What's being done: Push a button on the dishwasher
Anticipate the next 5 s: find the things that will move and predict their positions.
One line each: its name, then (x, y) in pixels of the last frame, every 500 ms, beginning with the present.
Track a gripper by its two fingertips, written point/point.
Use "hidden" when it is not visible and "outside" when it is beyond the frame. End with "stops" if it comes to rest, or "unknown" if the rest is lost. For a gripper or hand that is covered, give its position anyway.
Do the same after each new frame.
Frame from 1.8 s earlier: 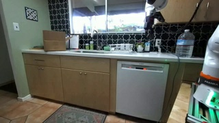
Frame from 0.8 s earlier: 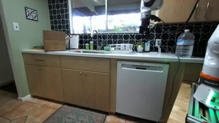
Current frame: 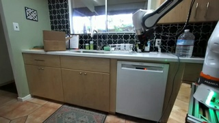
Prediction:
gripper: (146, 46)/(143, 51) (145, 54)/(143, 59) (145, 54)/(143, 60) (144, 57)/(143, 63) (142, 61)/(141, 67) (140, 65)/(139, 67) (138, 66)/(138, 66) (138, 66)/(138, 66) (137, 66)/(137, 66) stops

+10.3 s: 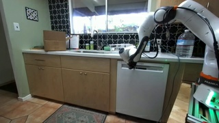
gripper: (134, 68)/(134, 68) (134, 68)/(134, 68) (134, 68)/(134, 68) (134, 68)/(134, 68) (135, 68)/(135, 68) (135, 67)/(135, 67) (135, 67)/(135, 67) (135, 65)/(135, 65) (137, 56)/(136, 58) (139, 50)/(136, 52) (139, 49)/(136, 51)

